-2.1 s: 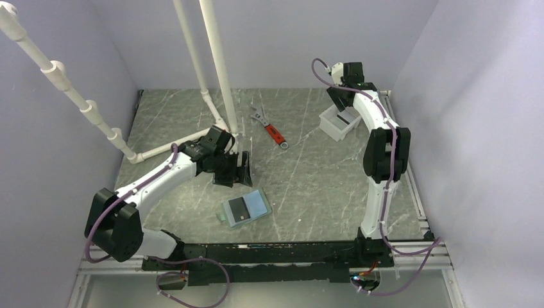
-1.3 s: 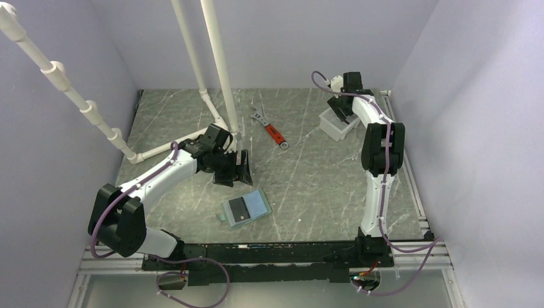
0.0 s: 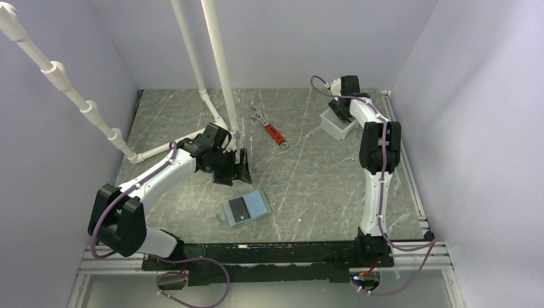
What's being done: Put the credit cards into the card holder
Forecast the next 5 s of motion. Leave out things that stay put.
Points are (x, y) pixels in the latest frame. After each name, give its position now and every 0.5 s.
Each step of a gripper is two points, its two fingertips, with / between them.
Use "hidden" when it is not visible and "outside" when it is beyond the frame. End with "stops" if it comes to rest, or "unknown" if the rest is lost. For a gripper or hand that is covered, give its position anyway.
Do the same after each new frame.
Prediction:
robot's right gripper: (347, 119)/(360, 109) (349, 118)/(360, 109) (349, 117)/(359, 109) (352, 113)/(359, 108) (353, 111)/(356, 109) (354, 108)/(355, 107) (349, 112)/(358, 104) (349, 115)/(357, 109) (351, 113)/(356, 109) stops

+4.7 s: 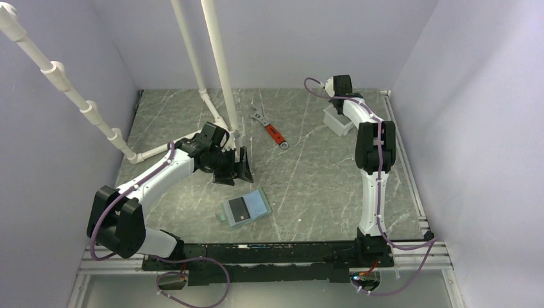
silver card with black stripe: hidden hidden hidden hidden (338, 125) (312, 134) (268, 165) (253, 175) (247, 180) (244, 198) (242, 206)
robot's left gripper: (234, 183)/(253, 180) (235, 183)/(253, 180) (235, 183)/(252, 180) (235, 184)/(253, 181) (234, 181)/(251, 177) (241, 176)/(256, 169) (246, 178)/(255, 172) (248, 176)/(250, 174) (246, 183)/(246, 183) (242, 204)/(242, 204) (242, 210)/(242, 210)
robot's right gripper: (353, 110)/(354, 110) (351, 110)/(351, 110) (349, 107)/(349, 107) (347, 102)/(347, 102) (344, 120)/(344, 120) (317, 135)/(317, 135) (275, 168)/(275, 168) (260, 174)/(260, 174) (259, 178)/(260, 179) (260, 200)/(261, 199) (259, 202)/(261, 201)

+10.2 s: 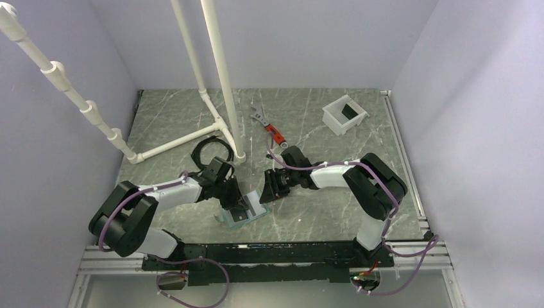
green and blue card holder: (244, 209) (242, 209) (241, 209) (239, 210) (237, 210) (233, 210) (228, 212) stops
silver card with black stripe: (251, 205) (251, 206) (251, 206) (248, 206) (245, 206) (238, 206) (229, 209) (225, 211) stops
robot's left gripper: (247, 207)/(247, 207) (246, 209)/(246, 209) (246, 209)/(246, 209) (245, 209)/(245, 209) (243, 209)/(243, 209) (234, 204)/(239, 201) (223, 204)/(234, 198) (222, 204)/(230, 199) (211, 212)/(220, 207) (209, 216)/(214, 212) (213, 214)/(215, 212)
robot's right gripper: (260, 201)/(264, 200) (260, 204)/(264, 204) (259, 206)/(262, 206) (256, 207)/(259, 207) (251, 205)/(253, 205) (245, 205)/(247, 205) (234, 206)/(236, 207) (229, 208)/(232, 208) (231, 210)/(235, 209) (246, 205)/(252, 202) (286, 146)/(300, 143)

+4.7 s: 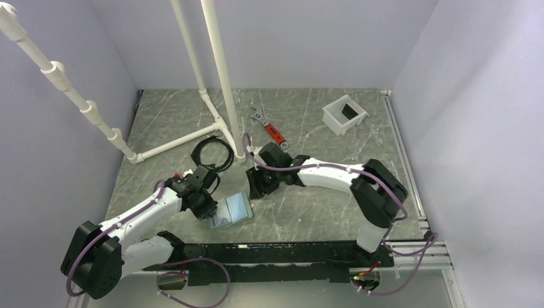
robot's left gripper: (211, 215)/(214, 212) (211, 213)/(216, 210) (206, 196)/(219, 191) (207, 183)/(222, 179) (207, 184)/(224, 180) (208, 181)/(225, 177) stops
robot's right gripper: (251, 197)/(259, 192) (307, 127)/(325, 124) (341, 110)/(357, 105) (344, 103)/(355, 95) (352, 107)/(363, 100) (349, 113)/(361, 105) (350, 113)/(361, 106) (352, 112)/(359, 107) stops

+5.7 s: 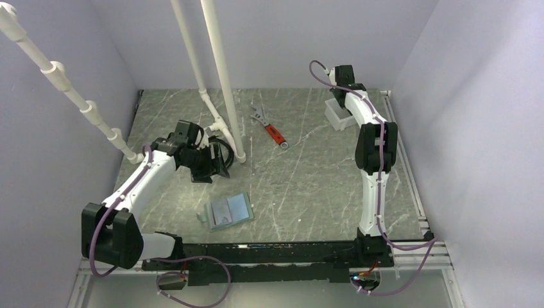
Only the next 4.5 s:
black card: hidden hidden (351, 104) (350, 109) (350, 99) (332, 117) (277, 174) (253, 197) (247, 202) (250, 203)
robot's left gripper: (212, 181)/(229, 175) (213, 182)/(229, 176) (213, 183)/(229, 178) (214, 184)/(230, 178) (215, 184)/(230, 178) (219, 184)/(233, 177) (206, 200)/(225, 188) (202, 220)/(219, 206) (216, 214)/(226, 207) (211, 214)/(228, 202)
robot's right gripper: (351, 104)/(351, 104) (349, 105)/(350, 105) (354, 98)/(354, 98) (356, 108)/(356, 108) (358, 95)/(358, 95) (343, 110)/(343, 111) (282, 169)/(283, 169) (253, 194)/(253, 194) (252, 197)/(252, 197) (257, 197)/(257, 197)

